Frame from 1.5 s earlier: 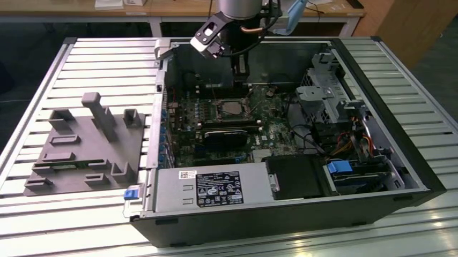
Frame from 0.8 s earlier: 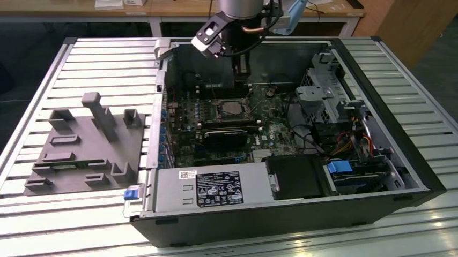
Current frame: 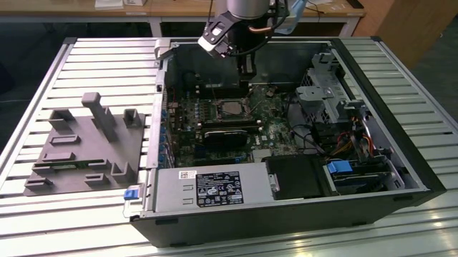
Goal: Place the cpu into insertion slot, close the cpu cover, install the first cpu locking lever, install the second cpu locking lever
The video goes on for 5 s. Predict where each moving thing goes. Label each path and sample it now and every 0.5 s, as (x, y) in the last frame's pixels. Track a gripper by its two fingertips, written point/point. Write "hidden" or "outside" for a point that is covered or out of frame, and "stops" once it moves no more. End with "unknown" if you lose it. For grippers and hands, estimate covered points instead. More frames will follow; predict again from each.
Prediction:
gripper: (242, 90)/(242, 90) (246, 90)/(246, 90) (249, 90)/(249, 90) (253, 90)/(253, 90) (257, 90)/(257, 90) (261, 89)/(261, 89) (264, 89)/(264, 89) (266, 90)/(266, 90) (266, 91)/(266, 91) stops

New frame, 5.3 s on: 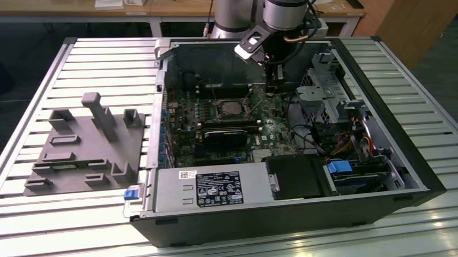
metal CPU socket cover: (253, 101) (253, 101) (253, 101) (252, 100) (251, 100) (250, 99) (250, 99) (248, 99) (234, 104) (233, 107) (233, 109)
gripper: (268, 95)/(268, 95) (268, 96)/(268, 96) (268, 96)/(268, 96) (265, 96)/(265, 96) (261, 96)/(261, 96) (260, 96)/(260, 96) (259, 97)/(259, 96) (257, 97)/(257, 96) (254, 97)/(254, 97) (250, 97)/(250, 97) (249, 97)/(249, 97)

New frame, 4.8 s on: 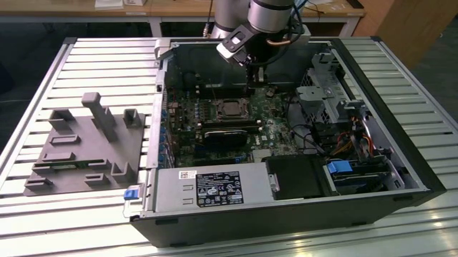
gripper: (249, 97)/(249, 97) (247, 97)/(247, 97) (244, 98)/(244, 97) (242, 98)/(242, 98) (240, 100)/(240, 100) (238, 101)/(238, 101) stops

